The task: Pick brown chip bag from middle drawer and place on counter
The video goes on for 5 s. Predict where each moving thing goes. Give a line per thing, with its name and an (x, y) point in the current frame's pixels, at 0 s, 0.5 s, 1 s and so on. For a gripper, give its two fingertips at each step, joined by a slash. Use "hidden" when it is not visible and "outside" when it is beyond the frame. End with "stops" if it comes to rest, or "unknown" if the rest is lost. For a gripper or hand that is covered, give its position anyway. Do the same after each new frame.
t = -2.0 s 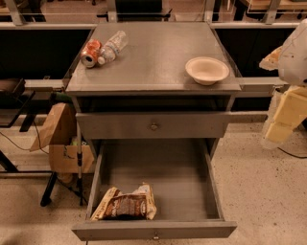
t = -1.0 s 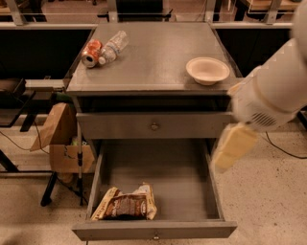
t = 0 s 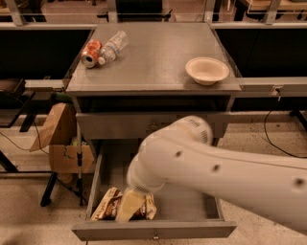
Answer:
robot gripper: (121, 220)/(136, 161) (100, 228)/(115, 173) (90, 228)/(103, 177) (102, 220)/(115, 173) (121, 211)/(133, 168) (119, 204)/(132, 168) (118, 202)/(132, 169) (118, 206)/(132, 174) (116, 209)/(131, 178) (115, 212)/(131, 181) (116, 212)/(131, 183)

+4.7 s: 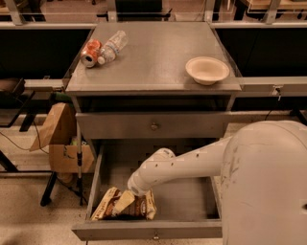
brown chip bag: (126, 204) (126, 204) (126, 202) (127, 200) (129, 198) (129, 197) (129, 197) (128, 185) (132, 147) (140, 105) (149, 60)
robot gripper: (115, 213)/(130, 182) (116, 212)/(131, 184) (119, 207)/(129, 187) (123, 202)/(128, 191) (125, 199)/(128, 192) (126, 199)/(128, 193) (125, 199)/(127, 193) (122, 188)/(124, 181) (124, 150)/(126, 143) (131, 108)/(133, 102) (138, 62)/(140, 55)

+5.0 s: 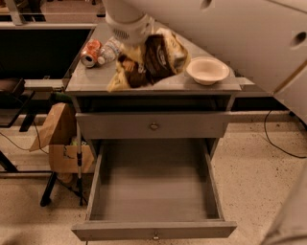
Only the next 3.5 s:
brown chip bag: (149, 60) (158, 52) (167, 44) (167, 37) (153, 35) (144, 38) (145, 49) (147, 52)
robot gripper: (138, 62)/(140, 55) (150, 53)/(152, 46) (162, 44)/(163, 37) (163, 37)/(165, 31) (149, 36)/(151, 30) (141, 38)/(144, 32) (141, 48)/(145, 42) (135, 57)/(146, 36)

